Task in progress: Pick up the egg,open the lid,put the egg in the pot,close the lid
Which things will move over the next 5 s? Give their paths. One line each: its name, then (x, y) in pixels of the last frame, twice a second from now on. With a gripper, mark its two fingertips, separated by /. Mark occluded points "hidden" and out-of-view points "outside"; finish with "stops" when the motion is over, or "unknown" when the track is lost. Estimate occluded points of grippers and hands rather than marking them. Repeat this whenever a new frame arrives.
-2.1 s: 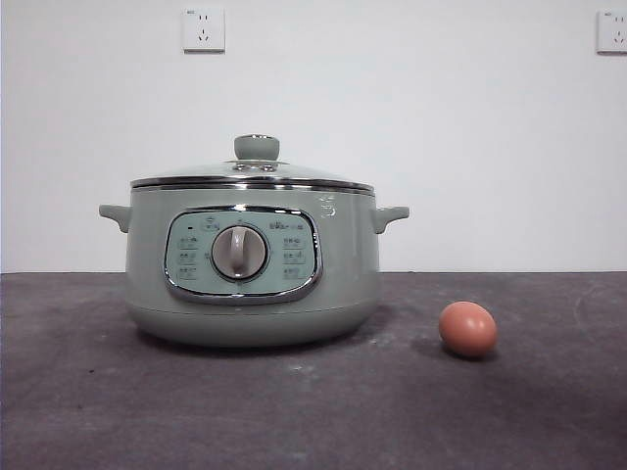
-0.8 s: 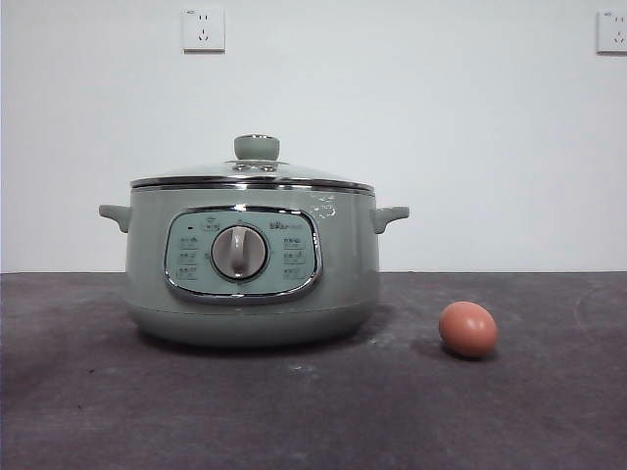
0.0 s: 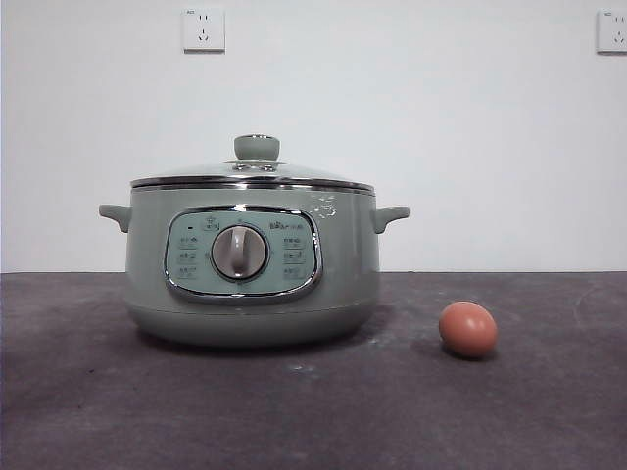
brown egg: (467, 329) (467, 329) (467, 329) (468, 329) (470, 328) (510, 118) (555, 24) (566, 15) (566, 15) (569, 5) (487, 20)
left gripper: outside outside outside outside outside (37, 20)/(103, 0) (178, 85)/(242, 57) (230, 152)/(295, 138) (237, 156)/(283, 148) (241, 155)/(278, 150) outside
right gripper: outside (513, 111)/(607, 163) (433, 300)/(528, 309) (434, 326)/(501, 329) (440, 329)/(493, 330) (481, 113)/(538, 122) (524, 14)/(587, 28) (534, 4)/(599, 20) (534, 4)/(599, 20) (537, 0)/(602, 10) (459, 12)/(513, 26)

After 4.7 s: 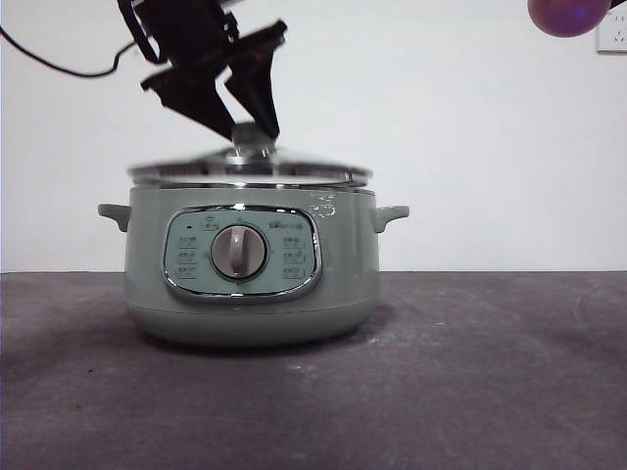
brown egg: (569, 5) (435, 29) (308, 133) hidden hidden hidden hidden hidden hidden hidden hidden
glass pot lid with green knob: (251, 161) hidden hidden hidden hidden (156, 3) (207, 77) (234, 130) (253, 163) (256, 168) (255, 170)
left gripper: (238, 142)/(275, 137) outside outside outside outside outside (196, 44)/(243, 43) (224, 105)/(265, 102) (242, 144)/(280, 140) (243, 151)/(281, 147) (242, 155)/(280, 150)
right gripper: (537, 0)/(602, 10) (409, 19)/(458, 36) (285, 127)/(325, 134) (239, 233)/(282, 236) (246, 193)/(300, 195) outside outside outside outside outside outside

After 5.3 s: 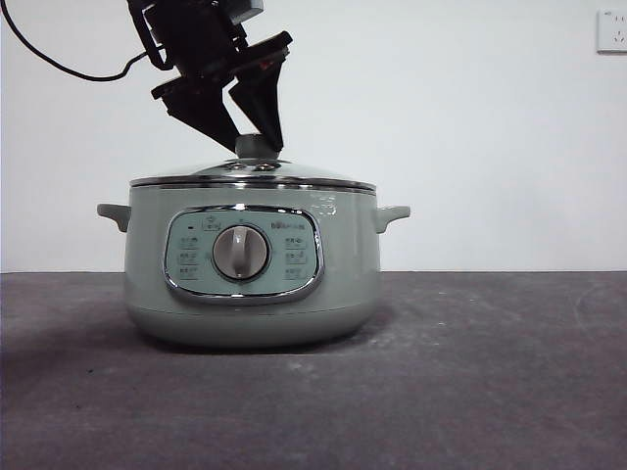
left gripper: (241, 155)/(280, 150) (222, 128)/(286, 111) (181, 29)/(250, 0) outside outside outside outside outside outside outside outside

